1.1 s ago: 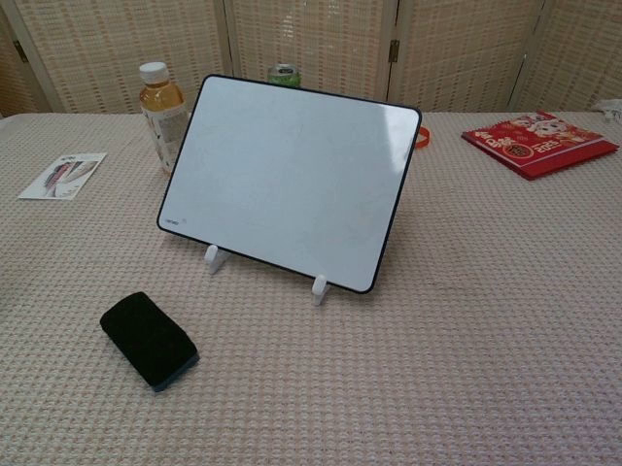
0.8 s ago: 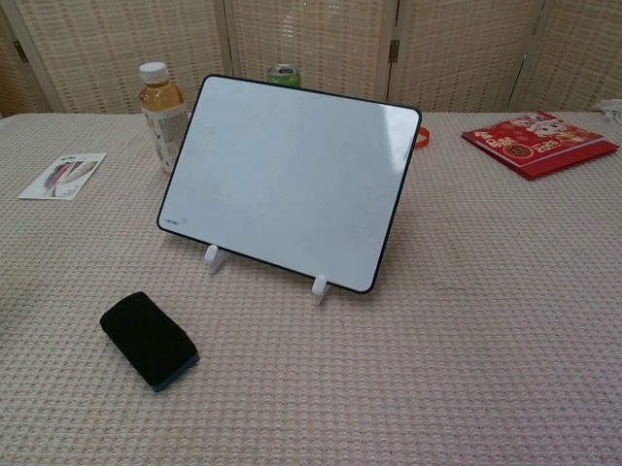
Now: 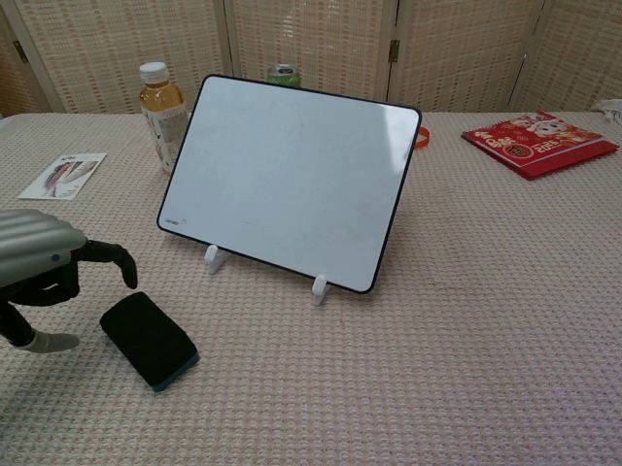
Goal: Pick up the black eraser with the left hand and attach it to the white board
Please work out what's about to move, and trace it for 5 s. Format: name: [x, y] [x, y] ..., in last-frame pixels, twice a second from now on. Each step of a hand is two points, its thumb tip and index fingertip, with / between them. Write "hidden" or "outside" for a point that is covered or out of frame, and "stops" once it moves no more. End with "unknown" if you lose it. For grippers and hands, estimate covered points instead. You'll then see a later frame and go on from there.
black eraser: [150, 341] [150, 341] [151, 339] [160, 286] [184, 205] [231, 164] [259, 166] [267, 164] stops
left robot hand: [77, 341]/[132, 285] [121, 353]/[174, 306] [128, 352]/[167, 319] [141, 301]/[172, 263] [170, 223]/[188, 180] [222, 183]/[232, 140] [250, 183]/[260, 144] [256, 178]/[272, 130] [259, 177]/[279, 116] [241, 177]/[260, 101] [209, 170]/[227, 80]

